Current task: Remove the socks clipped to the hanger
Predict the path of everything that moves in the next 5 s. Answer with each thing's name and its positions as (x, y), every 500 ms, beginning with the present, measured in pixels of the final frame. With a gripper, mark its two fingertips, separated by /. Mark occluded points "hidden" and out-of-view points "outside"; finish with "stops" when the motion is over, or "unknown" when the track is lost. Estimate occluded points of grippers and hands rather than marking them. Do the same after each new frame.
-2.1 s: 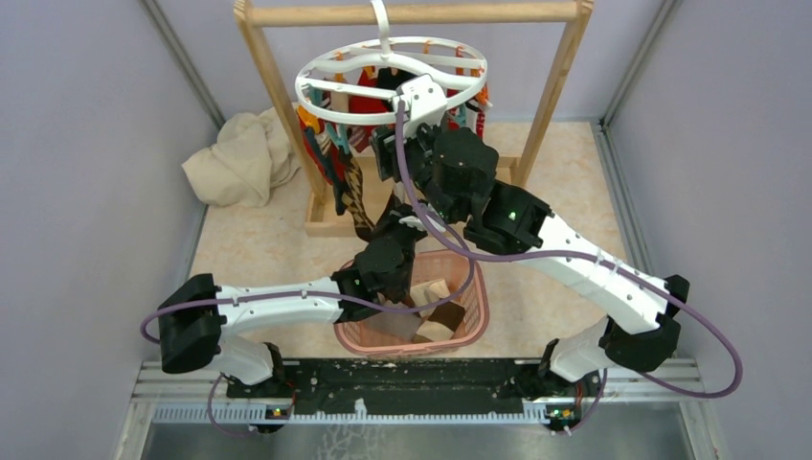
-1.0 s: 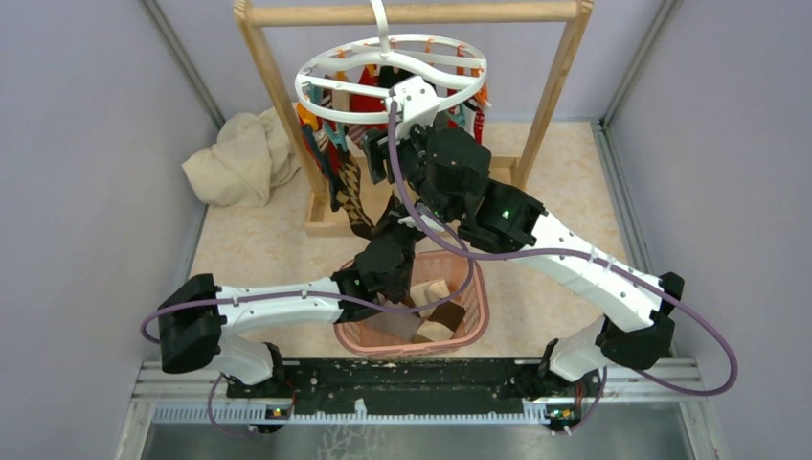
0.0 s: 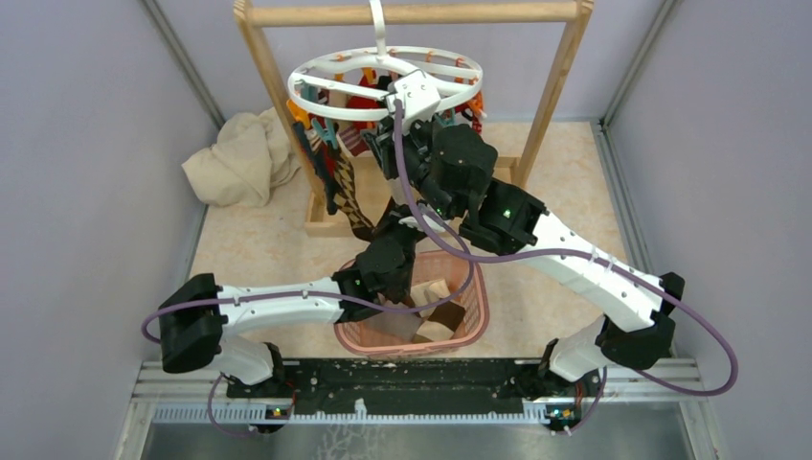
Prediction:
brown argyle sock: (350, 197) (357, 198) (364, 198) (369, 198) (364, 200) (363, 201) (359, 201) stops
beige and red reindeer sock: (401, 194) (403, 198) (406, 202) (413, 225) (419, 261) (412, 304) (410, 315) stops
robot's left gripper: (398, 196)/(398, 196) (397, 198)/(398, 198) (404, 197)/(404, 198) (420, 221)/(420, 222) (431, 252)/(434, 255) (420, 287)/(430, 299) (407, 288)/(432, 314) (388, 265)/(416, 290) (353, 250)/(388, 263) (334, 236)/(368, 241) (313, 234)/(347, 232)
robot's right gripper: (368, 127)/(374, 124) (365, 128)/(376, 122) (370, 148)/(402, 132) (425, 164)/(458, 151) (455, 175)/(489, 165) (461, 182)/(495, 173) (459, 188)/(492, 179) (446, 198)/(479, 188) (409, 206)/(439, 193) (384, 201)/(413, 185) (360, 201)/(382, 184)

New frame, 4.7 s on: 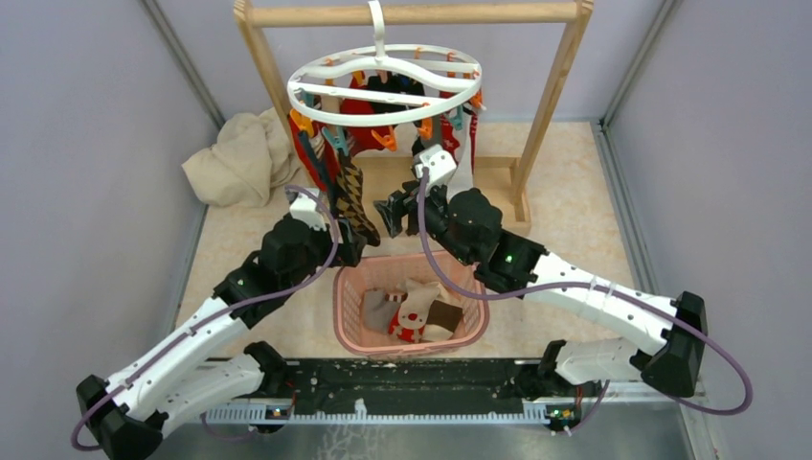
robot's left gripper: (329, 234)/(363, 237) (309, 235)/(343, 232) (311, 236)/(344, 233) (317, 237)/(349, 236) (326, 234)/(356, 238) (327, 236)/(357, 240) (315, 235)/(347, 239) (304, 237)/(337, 240) stops
robot's right gripper: (376, 200)/(402, 183) (355, 203)/(376, 186) (346, 205)/(362, 192) (351, 197)/(354, 194) (354, 197)/(362, 190) (379, 198)/(389, 191) (412, 209)/(430, 199) (440, 210)/(464, 200) (476, 196)/(507, 192) (468, 200)/(496, 196) (430, 214)/(454, 204)

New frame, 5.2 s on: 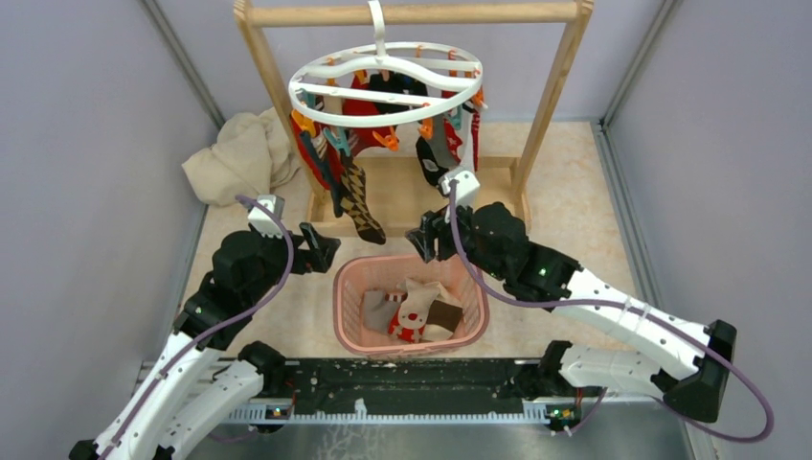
brown argyle sock: (358, 201) (355, 201) (358, 200) (366, 198) (393, 191) (420, 186) (423, 193) (426, 200) (406, 205) (384, 210) (374, 213)
robot's left gripper: (304, 237)/(337, 239) (301, 238)/(335, 240) (298, 240)/(332, 242) (296, 241)/(330, 243) (296, 241)/(330, 243) (298, 241)/(331, 244) (301, 241)/(334, 243) (325, 234)/(353, 244) (348, 239)/(366, 260) (355, 241)/(369, 267) (358, 242)/(371, 269)
robot's right gripper: (407, 232)/(426, 220) (365, 229)/(382, 215) (344, 211)/(366, 195) (347, 200)/(352, 197) (379, 192)/(380, 192) (422, 179)/(423, 179) (438, 181)/(439, 181) (427, 191)/(428, 191) (401, 195)/(401, 195) (382, 213)/(382, 212) (370, 219)/(370, 218)

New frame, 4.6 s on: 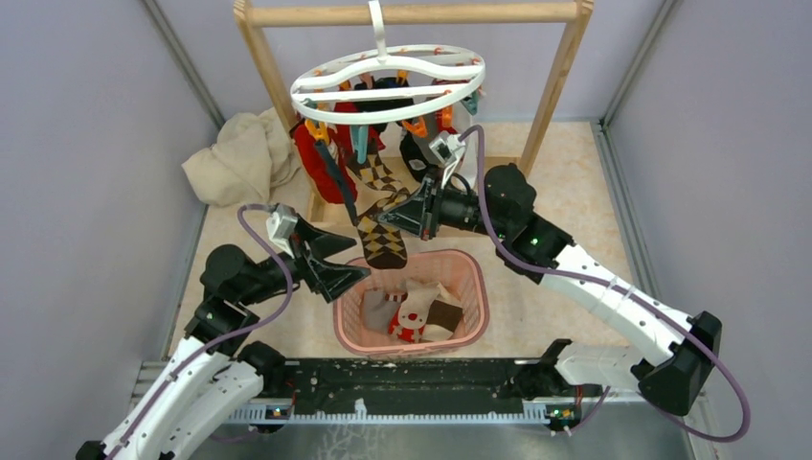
brown argyle sock: (379, 211) (373, 214) (367, 217) (368, 215) (369, 213) (371, 211) (373, 209) (386, 210) (404, 214) (410, 213) (401, 205)
robot's left gripper: (356, 241)/(369, 268) (359, 242)/(372, 269) (367, 246)/(372, 259) (374, 253)/(374, 253) (370, 248)/(370, 248) (371, 243)/(371, 243) (378, 241)/(378, 241) (386, 243)/(386, 243) (407, 242)/(407, 242) (414, 248)/(414, 248) (404, 239)/(404, 239)
robot's right gripper: (380, 214)/(380, 214) (368, 221)/(368, 221) (364, 228)/(364, 228) (363, 230)/(364, 229) (380, 232)/(389, 226) (401, 230)/(414, 223) (411, 228)/(436, 214) (414, 198)/(443, 182) (422, 193)/(452, 179) (423, 179)/(454, 163) (410, 170)/(439, 154)

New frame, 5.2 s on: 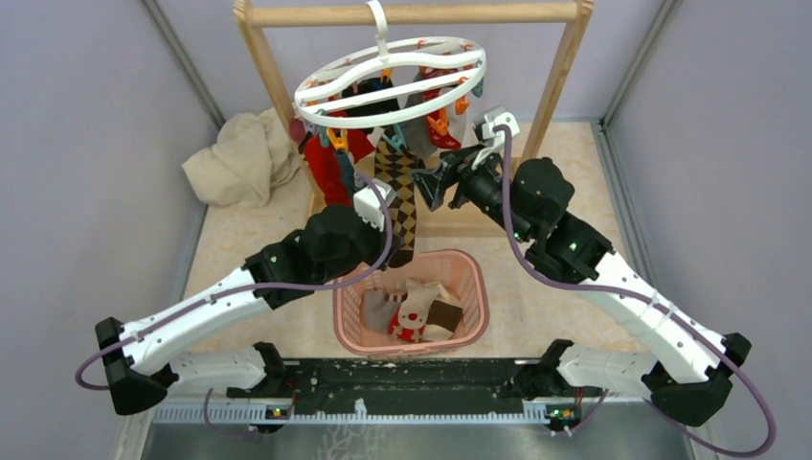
robot's right gripper: (410, 170)/(439, 153) (409, 167)/(439, 150) (400, 155)/(428, 140) (392, 158)/(417, 142) (390, 158)/(416, 141) (389, 157)/(417, 138) (369, 142)/(397, 123) (363, 138)/(395, 115) (367, 134)/(405, 107) (368, 133)/(405, 108) (367, 132)/(394, 110)

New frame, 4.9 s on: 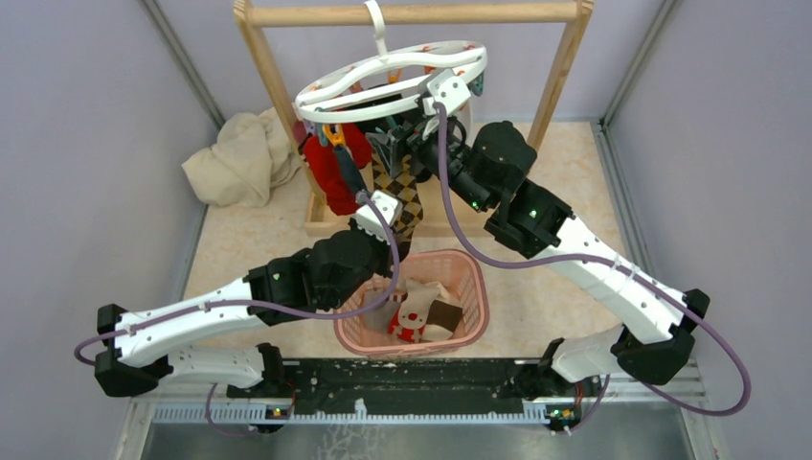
brown argyle sock: (400, 198) (403, 198) (403, 201) (403, 205) (403, 208) (399, 204) (398, 204) (399, 202) (400, 200) (399, 228) (402, 245)
robot's right gripper: (367, 133)/(397, 109) (371, 128)/(384, 117) (372, 126)/(381, 118) (375, 138)/(384, 131) (374, 146)/(389, 133) (368, 149)/(395, 127) (369, 142)/(399, 117) (371, 135)/(394, 117) (374, 123)/(381, 117) (375, 120)/(379, 118) (371, 147)/(401, 124)

